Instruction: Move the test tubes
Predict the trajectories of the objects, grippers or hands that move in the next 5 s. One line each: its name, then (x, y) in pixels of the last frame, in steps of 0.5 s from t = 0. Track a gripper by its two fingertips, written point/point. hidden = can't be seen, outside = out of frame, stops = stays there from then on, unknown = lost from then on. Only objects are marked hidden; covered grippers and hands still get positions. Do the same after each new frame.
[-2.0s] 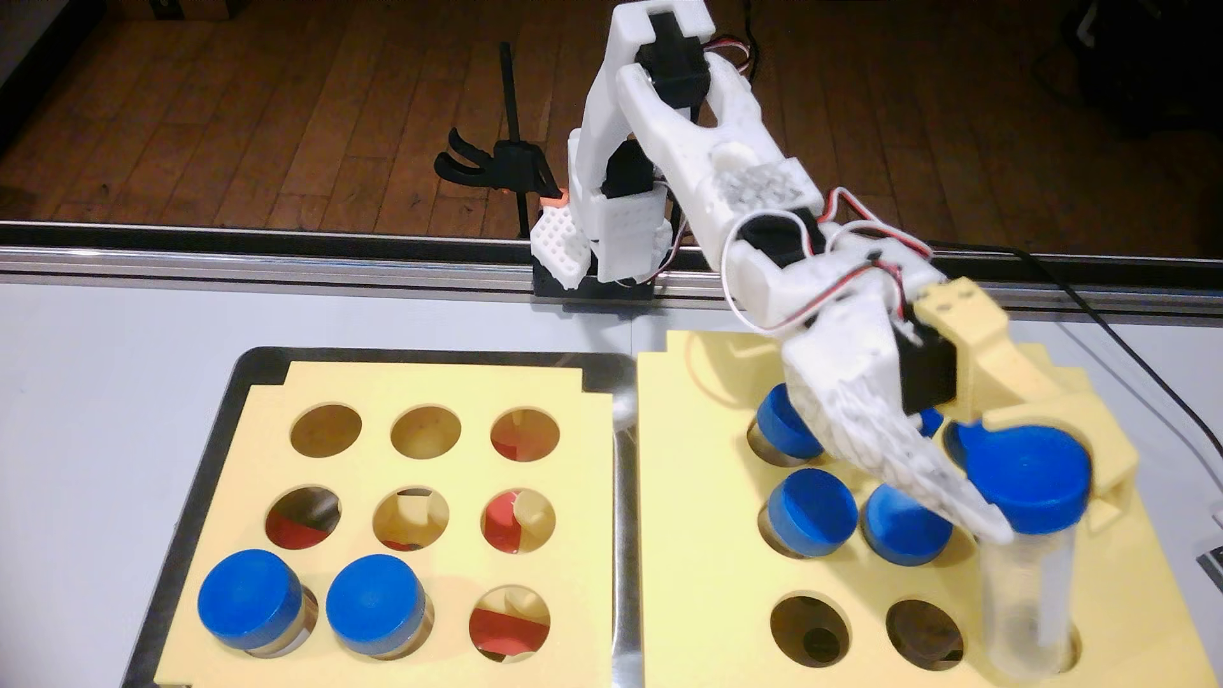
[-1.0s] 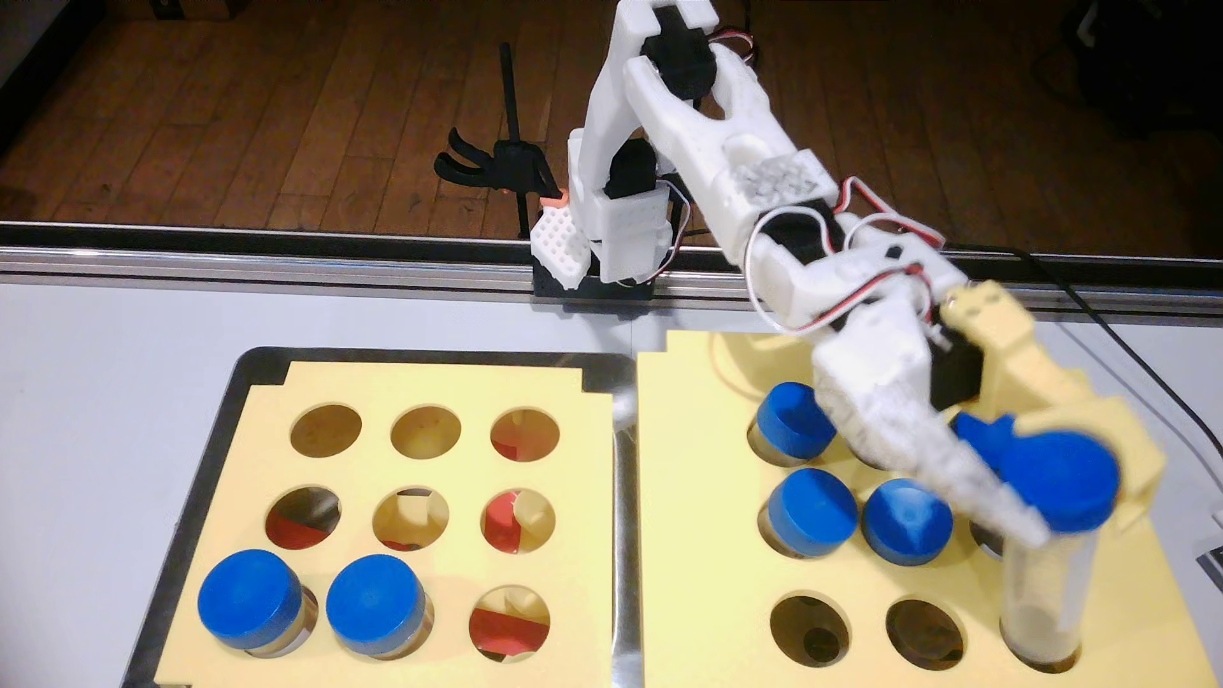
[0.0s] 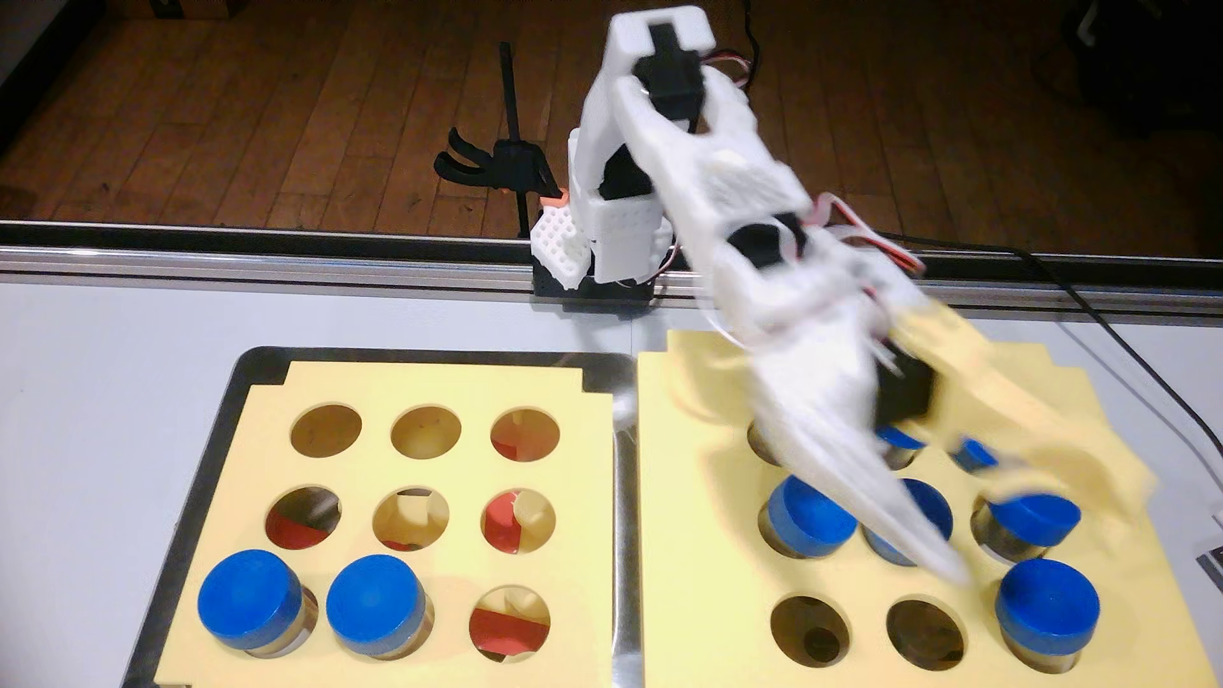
clear test tube with blue cap: (380, 608) (380, 608) (380, 608) (377, 601) (410, 495) (644, 193) (954, 494) (949, 582) (948, 606) (943, 617) (942, 619)
white and yellow gripper: (961, 575)/(1135, 514) (495, 446)/(635, 465) (357, 530)/(479, 575) (317, 589)/(416, 639) (300, 587)/(369, 629) outside (919, 470)/(1012, 464) (928, 587)/(1019, 580) (706, 501)/(805, 515) (315, 308)/(430, 365) (191, 491)/(297, 558)

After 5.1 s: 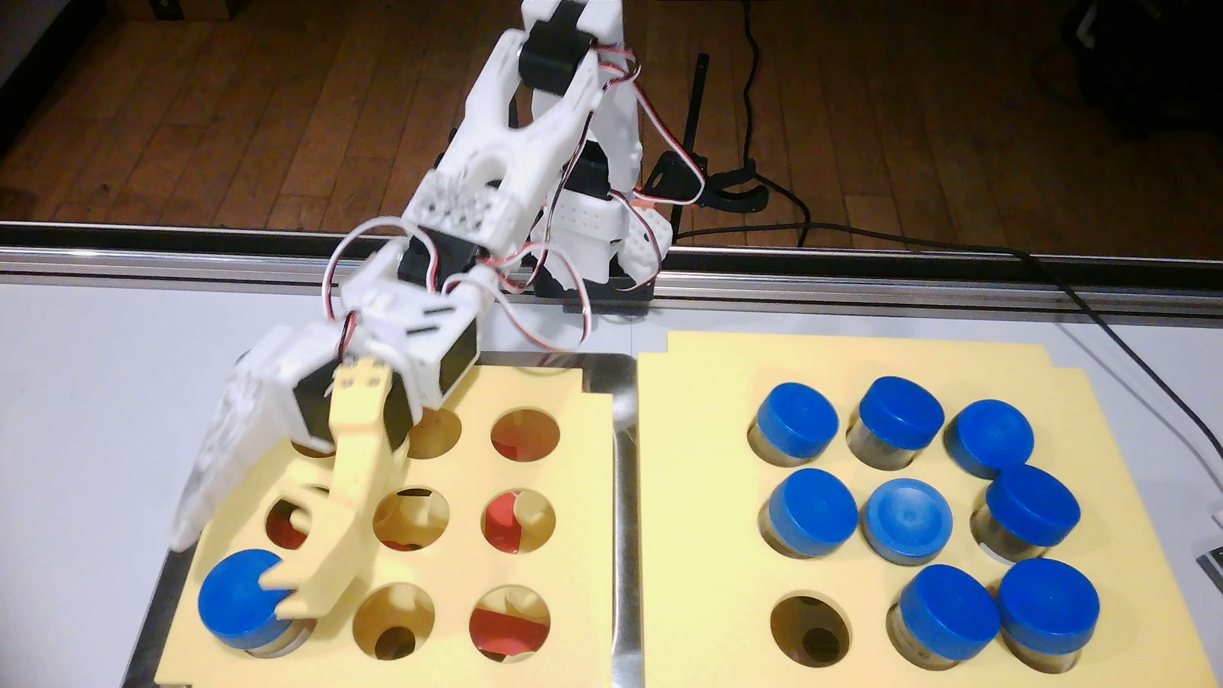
clear test tube with blue cap: (258, 604) (258, 604) (248, 414) (423, 245) (735, 444) (799, 512) (804, 581) (818, 612) stops
white and yellow gripper: (180, 547)/(283, 613) (180, 594)/(266, 656) (193, 606)/(258, 656) outside (675, 395)/(780, 400) (743, 464)/(847, 468) (753, 589)/(852, 587) (776, 596)/(927, 575) outside outside (430, 235)/(436, 258)

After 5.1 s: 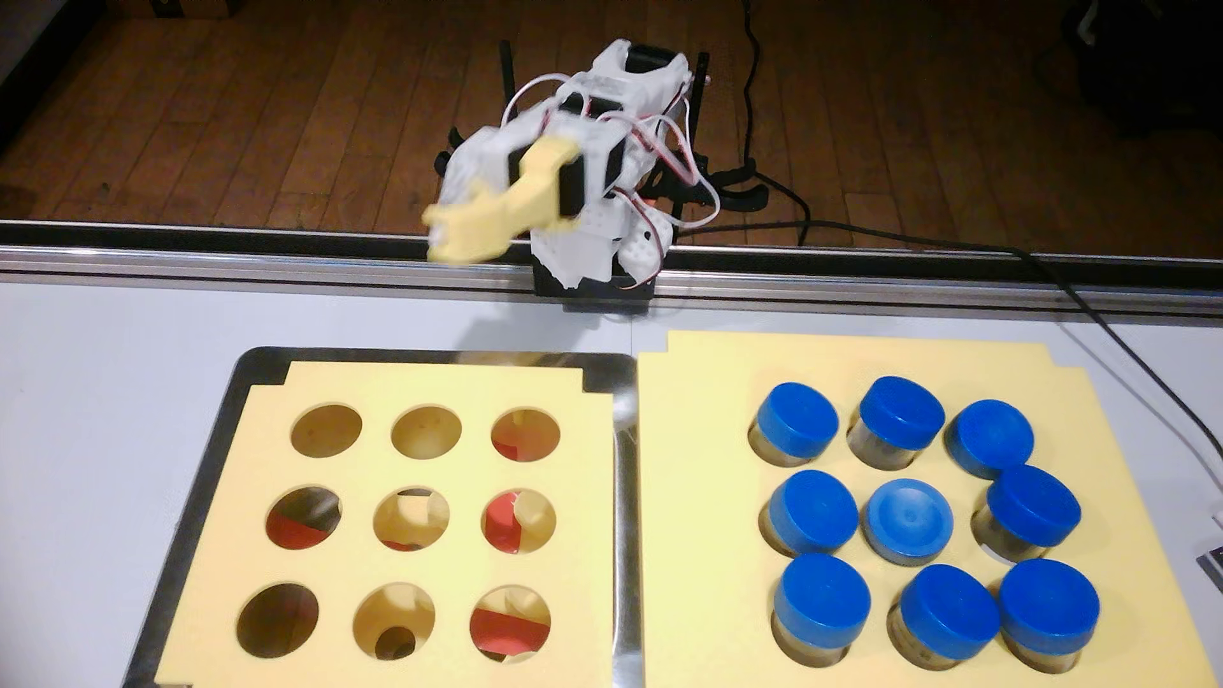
white and yellow gripper: (430, 235)/(436, 258) (533, 346)/(569, 354) stops

